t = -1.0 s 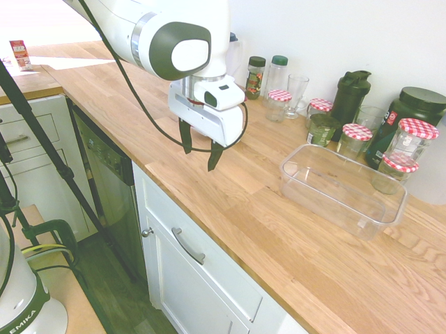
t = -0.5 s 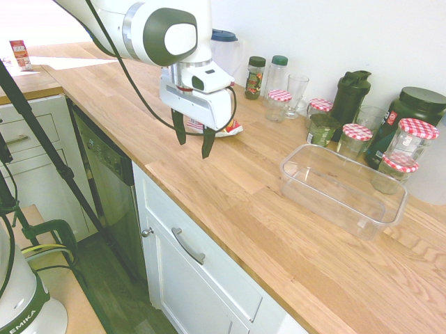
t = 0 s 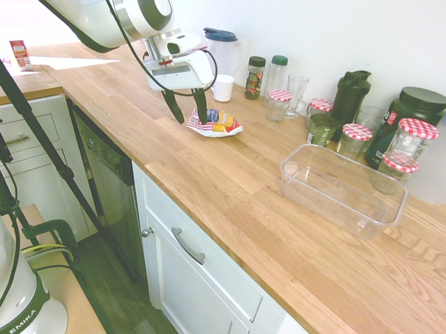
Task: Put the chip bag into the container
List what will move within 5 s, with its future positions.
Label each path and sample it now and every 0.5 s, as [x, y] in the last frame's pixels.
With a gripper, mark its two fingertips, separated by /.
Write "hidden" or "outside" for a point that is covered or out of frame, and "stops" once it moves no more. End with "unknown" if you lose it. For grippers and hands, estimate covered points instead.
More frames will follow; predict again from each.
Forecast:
colorful chip bag: [213, 123] [213, 123] [213, 123] [214, 123] [214, 124] [215, 124] [215, 125] [216, 112] [235, 98] [281, 107] [321, 129]
robot gripper: [182, 123]/[204, 125] [184, 117]/[205, 111] [192, 118]/[210, 111] [192, 120]/[208, 115] [192, 122]/[205, 120] [192, 125]/[203, 125] [196, 129]/[201, 129] [202, 111]/[206, 111] [237, 95]/[241, 95] [290, 106]/[294, 107] [332, 131]/[337, 132]

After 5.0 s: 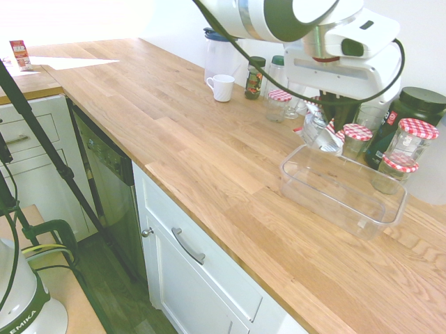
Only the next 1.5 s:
colorful chip bag: [321, 129] [342, 151] [344, 169] [344, 176]
robot gripper: [332, 131]/[337, 132] [355, 153]/[360, 155] [357, 172]/[362, 174] [356, 175]/[365, 178]

